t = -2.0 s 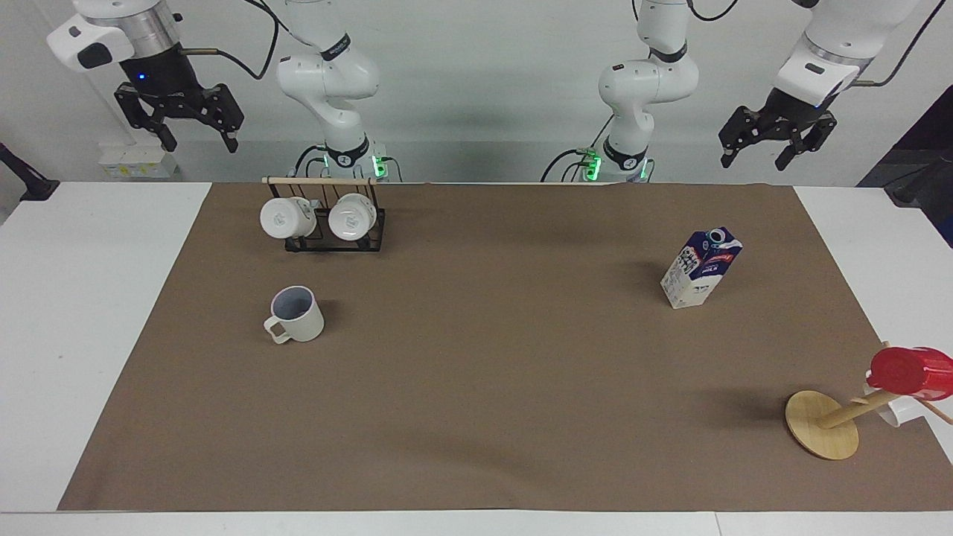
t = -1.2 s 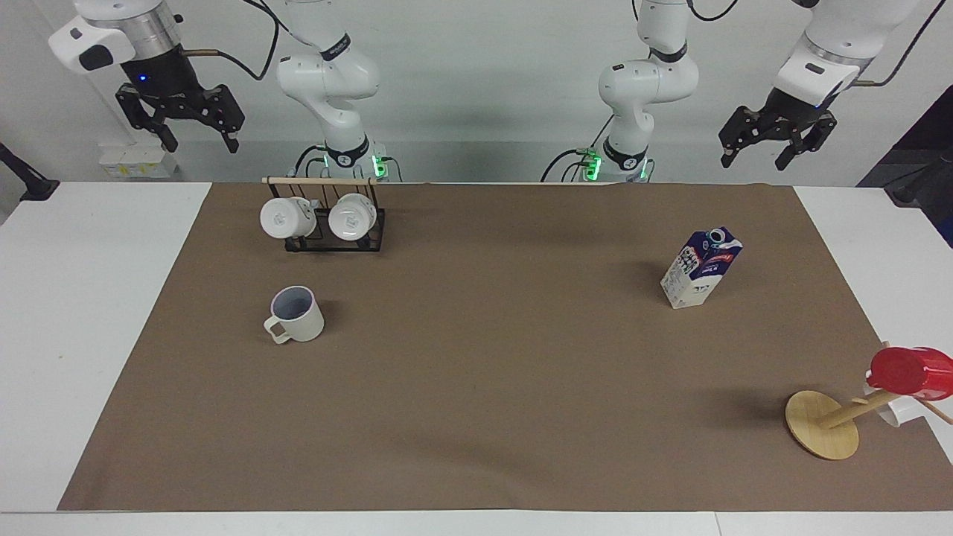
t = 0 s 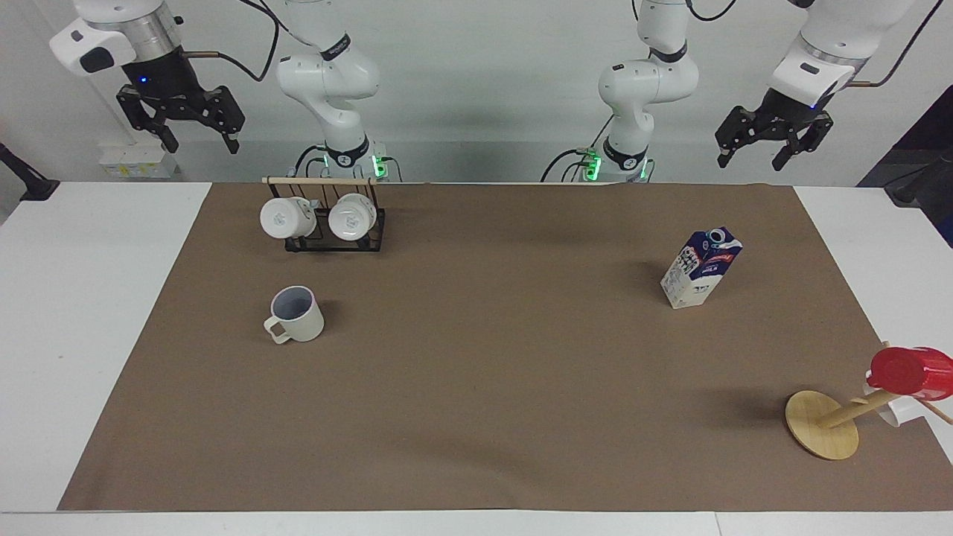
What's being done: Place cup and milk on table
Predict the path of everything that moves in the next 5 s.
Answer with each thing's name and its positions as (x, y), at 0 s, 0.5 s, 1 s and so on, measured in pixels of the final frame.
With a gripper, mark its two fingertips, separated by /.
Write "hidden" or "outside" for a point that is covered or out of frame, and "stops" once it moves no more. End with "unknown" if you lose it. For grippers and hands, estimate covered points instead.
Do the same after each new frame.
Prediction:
white mug with dark interior: (295, 314) (295, 314) (295, 314) (295, 314) (295, 314) (295, 314) (295, 314) (294, 313) (318, 299) (368, 277) (430, 271)
robot's left gripper: (725, 164)/(775, 166) (725, 164)/(775, 166) (728, 164)/(778, 166) (729, 164)/(779, 166) (722, 178)/(770, 179) (712, 209)/(757, 210) (701, 235)/(744, 235) (693, 248)/(734, 248) (693, 253)/(728, 253) (700, 254)/(723, 254) (712, 252)/(731, 252)
robot's right gripper: (175, 149)/(232, 150) (175, 149)/(232, 150) (181, 156)/(238, 156) (234, 217)/(286, 213) (267, 278)/(313, 264) (278, 298)/(320, 283) (287, 305)/(322, 292) (307, 302)/(310, 301) (324, 285)/(326, 285) (391, 263)/(393, 263) (450, 262)/(452, 262)

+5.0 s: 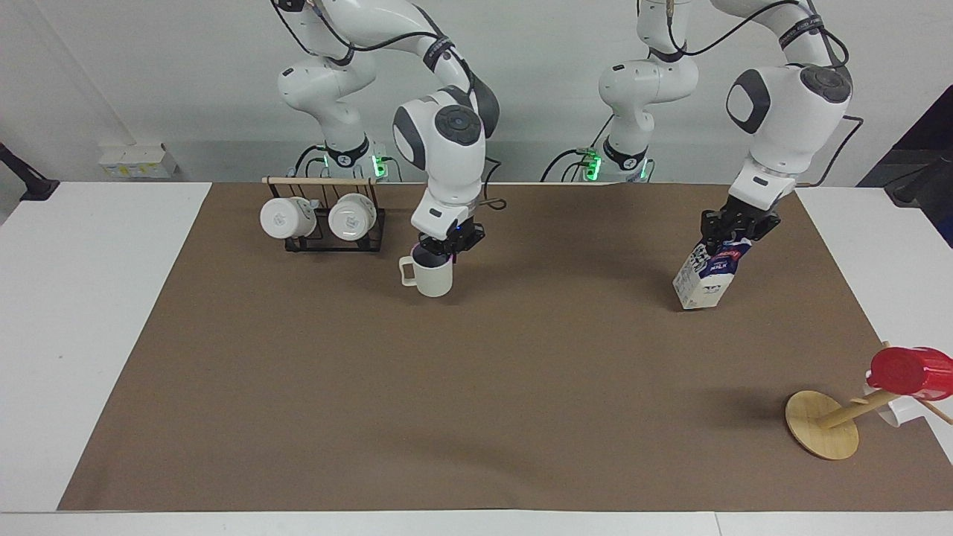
white mug with dark interior: (429, 271) (460, 275) (469, 277) (469, 278) (472, 284) stops
blue and white milk carton: (712, 270) (721, 270) (721, 267) (706, 262) (699, 261) (693, 259) (683, 258) (631, 253) (577, 248) (550, 258) (544, 263)
robot's left gripper: (711, 253)/(730, 252) (721, 253)/(740, 252) (720, 249)/(740, 248) (706, 246)/(725, 244) (698, 244)/(718, 242) (694, 243)/(713, 241) (683, 241)/(703, 239) (630, 234)/(650, 232) (560, 227)/(579, 224) (544, 243)/(563, 240) (537, 248)/(555, 247)
robot's right gripper: (447, 262)/(449, 262) (479, 268)/(481, 268) (487, 268)/(489, 268) (487, 270)/(488, 270) (488, 274)/(490, 274) (487, 275)/(492, 273) (476, 276)/(503, 266) (445, 247)/(485, 236) (382, 230)/(430, 224) (299, 203)/(349, 202) (236, 203)/(285, 205)

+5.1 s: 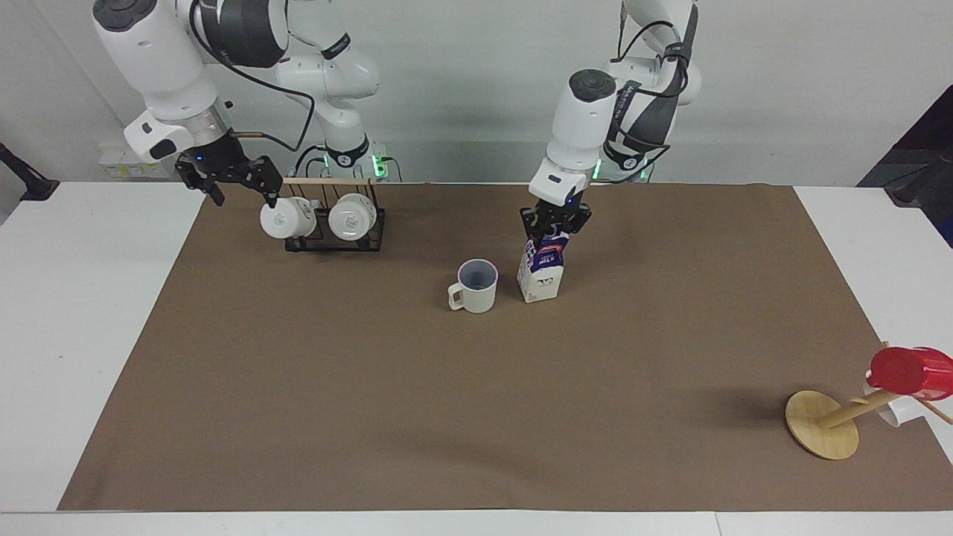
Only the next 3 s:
robot's left gripper: (537, 249)/(555, 247) (530, 248)/(556, 245) (526, 241)/(566, 237) (563, 215)/(604, 207) (650, 206)/(696, 202) (699, 193)/(748, 188) (706, 187)/(756, 183)
robot's right gripper: (223, 203)/(272, 205) (205, 203)/(255, 207) (187, 186)/(240, 191) (177, 151)/(232, 156) (188, 154)/(243, 158) (191, 151)/(246, 155) (196, 151)/(251, 156)

